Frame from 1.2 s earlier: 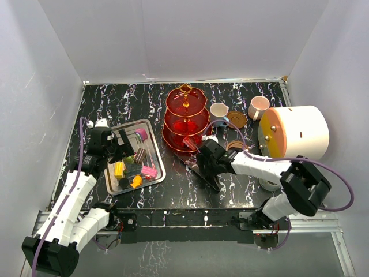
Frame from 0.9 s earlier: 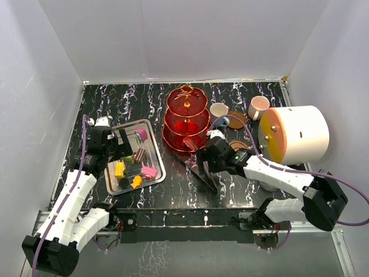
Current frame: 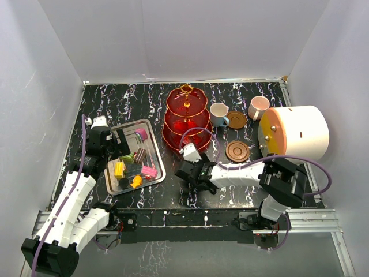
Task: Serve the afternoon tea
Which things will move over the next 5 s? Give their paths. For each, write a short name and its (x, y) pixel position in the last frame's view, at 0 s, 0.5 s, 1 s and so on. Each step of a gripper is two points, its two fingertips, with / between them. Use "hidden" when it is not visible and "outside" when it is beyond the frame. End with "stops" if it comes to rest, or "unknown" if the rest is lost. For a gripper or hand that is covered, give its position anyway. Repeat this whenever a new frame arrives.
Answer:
red cake slice: (190, 143) (193, 142) (195, 140) (198, 138) (198, 139) (191, 142) (185, 146) (165, 149) (160, 158) (155, 166) (154, 165)
metal tongs: (198, 173) (199, 170) (200, 168) (201, 165) (201, 164) (200, 164) (199, 163) (180, 164) (176, 175) (171, 186) (171, 184)
robot's right gripper: (196, 173)/(208, 167) (194, 167)/(204, 163) (194, 166)/(203, 164) (198, 168)/(207, 167) (195, 167)/(212, 164) (198, 165)/(208, 163) (195, 168)/(204, 166) (173, 170)/(182, 167) (163, 185)/(173, 181) (168, 192)/(178, 185) (170, 188)/(180, 181)

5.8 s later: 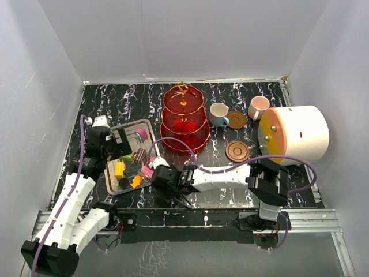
red cake slice: (153, 163) (153, 164) (153, 164) (154, 164) (153, 162) (150, 161) (148, 162) (144, 173) (151, 170) (148, 160) (148, 157)
metal tongs: (170, 190) (171, 191) (170, 192) (167, 185) (164, 179) (162, 175) (163, 175) (167, 189) (171, 186) (164, 177) (161, 172)
robot's right gripper: (166, 195)/(176, 185) (168, 195)/(179, 183) (168, 205)/(182, 191) (166, 195)/(176, 187) (162, 180)/(172, 174) (157, 178)/(167, 172) (159, 174)/(167, 166) (163, 193)/(168, 184) (171, 191)/(178, 181) (165, 187)/(174, 178) (156, 172)/(165, 164)

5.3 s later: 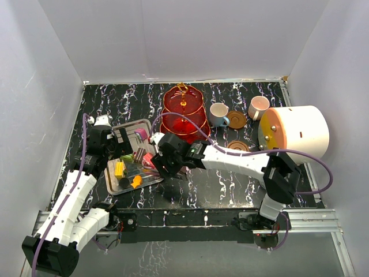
red cake slice: (149, 160) (154, 161) (156, 157) (157, 158) (156, 159) (145, 151) (150, 154) (170, 148) (186, 140) (199, 133) (199, 133)
pink striped cake slice: (152, 170) (153, 169) (153, 168) (154, 167) (154, 167) (142, 158) (147, 160) (163, 154) (175, 147) (186, 141) (186, 141)
metal tongs: (162, 172) (168, 175) (175, 181) (175, 180) (175, 181) (162, 167) (164, 169) (179, 167) (191, 164) (202, 162) (202, 161)
robot's right gripper: (161, 175)/(170, 167) (169, 179)/(177, 167) (170, 180)/(179, 165) (180, 194)/(193, 177) (172, 185)/(181, 174) (160, 170)/(167, 162) (160, 172)/(169, 164) (193, 157)/(203, 156) (195, 164)/(211, 162) (195, 168)/(212, 164) (194, 164)/(211, 158)

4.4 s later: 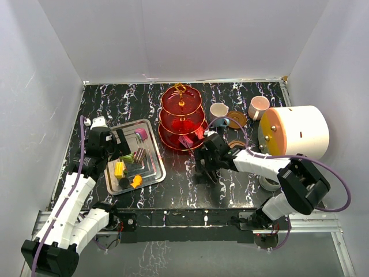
red cake slice: (199, 133) (199, 133) (198, 134) (193, 135) (191, 140) (188, 141) (186, 141) (187, 130) (188, 123) stops
metal tongs: (202, 162) (202, 161) (201, 160) (201, 156) (199, 157) (200, 158) (201, 157) (201, 149) (202, 143) stops
robot's right gripper: (196, 169)/(213, 166) (194, 164)/(211, 159) (194, 162)/(208, 155) (199, 161)/(208, 157) (194, 159)/(204, 154) (196, 163)/(203, 159) (195, 161)/(203, 158) (194, 160)/(200, 158) (195, 145)/(204, 143) (195, 148)/(207, 144) (196, 142)/(204, 139)

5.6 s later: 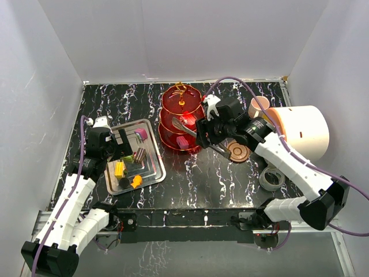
red cake slice: (189, 119) (187, 114) (192, 90) (188, 78) (187, 81) (189, 86) (189, 93) (190, 100) (192, 100) (193, 91) (195, 89)
metal tongs: (202, 138) (202, 133) (204, 113) (198, 104) (194, 110) (194, 116) (202, 119) (208, 123) (210, 128) (214, 118) (215, 116)
robot's right gripper: (196, 142)/(207, 135) (197, 145)/(207, 140) (202, 120)/(214, 115) (188, 104)/(201, 99) (188, 110)/(199, 105) (191, 124)/(200, 118) (198, 139)/(207, 134) (202, 125)/(212, 120) (211, 151)/(218, 146) (209, 136)/(217, 132) (205, 114)/(214, 111)

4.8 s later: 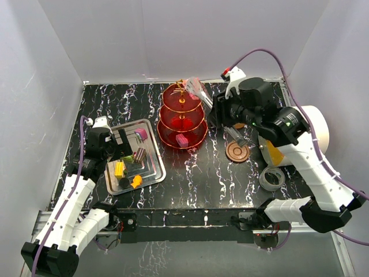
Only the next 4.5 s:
red cake slice: (194, 87) (196, 95) (197, 107) (196, 106) (193, 102) (188, 111) (192, 122) (181, 139) (156, 161) (149, 168)
metal tongs: (216, 113) (214, 123) (211, 137) (208, 138) (205, 134) (202, 140) (204, 152) (197, 167) (175, 182) (170, 188)
robot's left gripper: (109, 153)/(130, 147) (109, 153)/(129, 146) (109, 153)/(130, 147) (109, 153)/(130, 146) (109, 153)/(129, 146) (109, 153)/(130, 147) (109, 153)/(130, 147) (108, 153)/(129, 146) (101, 154)/(122, 146) (101, 155)/(122, 147)
robot's right gripper: (208, 116)/(217, 112) (198, 135)/(206, 132) (205, 147)/(213, 143) (206, 126)/(214, 123) (199, 130)/(207, 126) (201, 144)/(206, 141) (201, 153)/(207, 150) (194, 173)/(199, 169) (171, 190)/(178, 180) (177, 196)/(188, 183)

